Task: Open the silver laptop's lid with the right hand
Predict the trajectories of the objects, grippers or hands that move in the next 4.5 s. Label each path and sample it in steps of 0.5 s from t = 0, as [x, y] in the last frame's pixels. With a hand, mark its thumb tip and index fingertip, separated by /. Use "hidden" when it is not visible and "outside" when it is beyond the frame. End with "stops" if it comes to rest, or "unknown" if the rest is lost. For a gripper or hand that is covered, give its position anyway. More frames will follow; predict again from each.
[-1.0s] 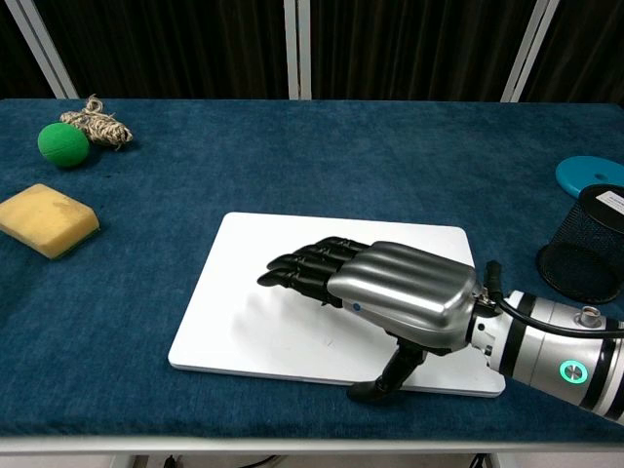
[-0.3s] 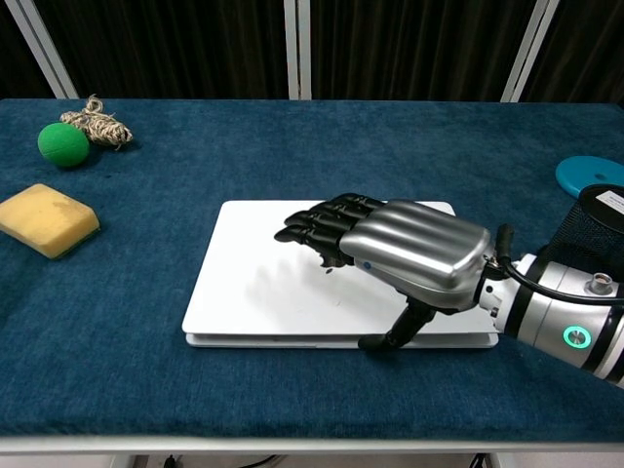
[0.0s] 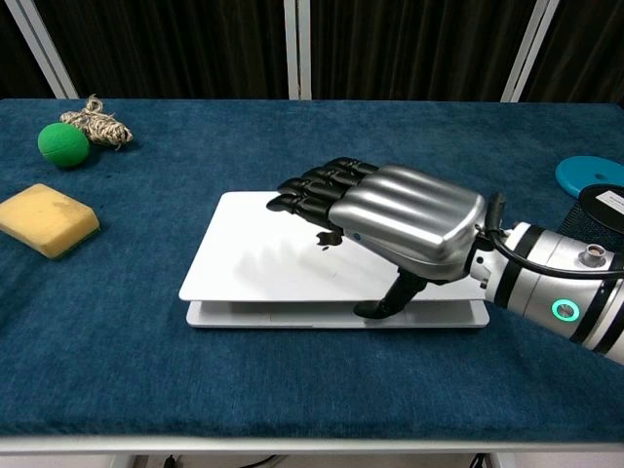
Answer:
silver laptop: [334, 259] [331, 242] [329, 238] [327, 238] [325, 239] [324, 234] [325, 226] [320, 167] [321, 154] [321, 154]
left robot hand: outside [38, 377]/[104, 273] [109, 394]/[178, 295] [141, 384]/[208, 291] [161, 385]/[222, 300] [164, 377]/[223, 305] [162, 376]/[223, 307] [160, 375]/[221, 309] [161, 374]/[223, 307] [110, 323]/[177, 236]
right robot hand: [357, 310]/[268, 206] [353, 276]/[264, 175] [348, 268]/[260, 168] [345, 269]/[258, 171] [344, 270]/[259, 177] [349, 244]/[271, 147] [357, 173]/[295, 68] [365, 81]/[317, 0] [386, 38]/[351, 0] outside

